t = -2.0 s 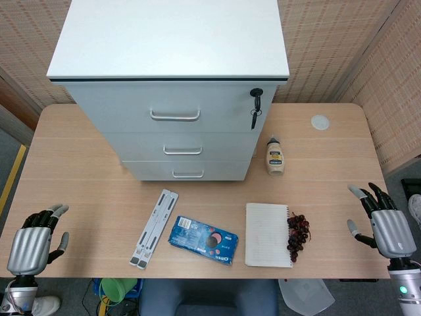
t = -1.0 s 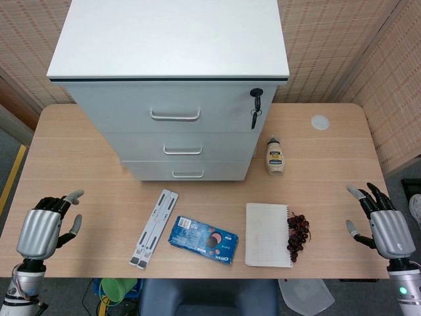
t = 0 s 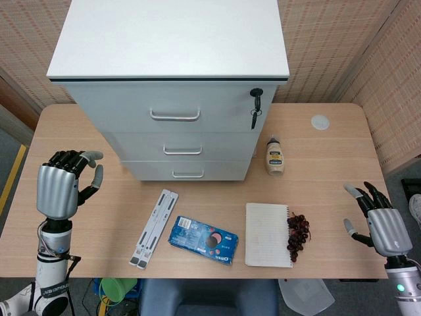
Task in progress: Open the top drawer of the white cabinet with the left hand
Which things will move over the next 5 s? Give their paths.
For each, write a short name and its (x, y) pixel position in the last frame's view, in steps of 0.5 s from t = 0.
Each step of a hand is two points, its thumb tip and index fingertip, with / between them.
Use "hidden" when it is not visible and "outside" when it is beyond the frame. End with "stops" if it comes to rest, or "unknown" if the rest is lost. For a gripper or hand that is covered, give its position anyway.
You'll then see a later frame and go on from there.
white top drawer with handle: (173, 106) (173, 106) (173, 106) (173, 106) (173, 106) (173, 106) (173, 106) (173, 108) (172, 113) (171, 117) (172, 119)
left robot hand: (100, 166)/(103, 155) (120, 153)/(120, 140) (137, 143)/(133, 130) (153, 133)/(147, 121) (159, 125)/(152, 115) (161, 121)/(155, 115) (162, 120)/(156, 115) (161, 122)/(155, 119) (159, 130)/(153, 128) (159, 138)/(153, 136) (161, 141)/(155, 140)

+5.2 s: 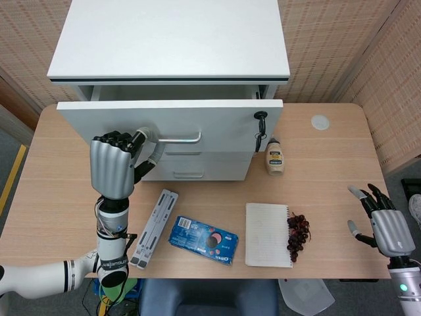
white top drawer with handle: (172, 119) (173, 121) (172, 123) (171, 125) (171, 128) (170, 129) (170, 131) (170, 134) (170, 137) (170, 139) (170, 141)
left robot hand: (162, 142)/(157, 140) (162, 145)/(156, 143) (160, 150)/(154, 148) (159, 154)/(153, 153) (157, 161)/(152, 159) (156, 165)/(150, 163) (156, 169)/(151, 167) (157, 173)/(151, 171) (157, 179)/(152, 177) (158, 184)/(153, 182) (158, 188)/(153, 186)

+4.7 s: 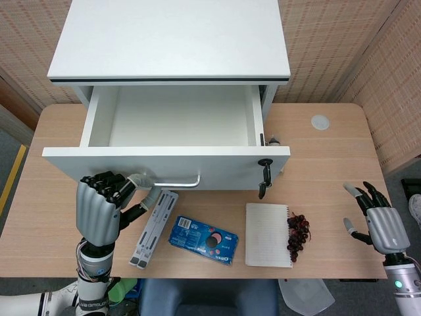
left robot hand: (158, 186)/(153, 184) (159, 189)/(153, 187) (158, 194)/(153, 190) (158, 196)/(155, 177) (162, 196)/(159, 177) (153, 201)/(147, 184) (124, 201)/(115, 213) (97, 202)/(91, 219) (71, 202)/(66, 220) (51, 204)/(47, 220) (51, 216)/(45, 228)
right robot hand: (345, 219)/(344, 184) (345, 219)/(343, 184) (345, 219)/(343, 184) (345, 218)/(343, 184) (345, 219)/(344, 184) (344, 218)/(342, 184) (342, 218)/(339, 184) (338, 217)/(335, 183) stops

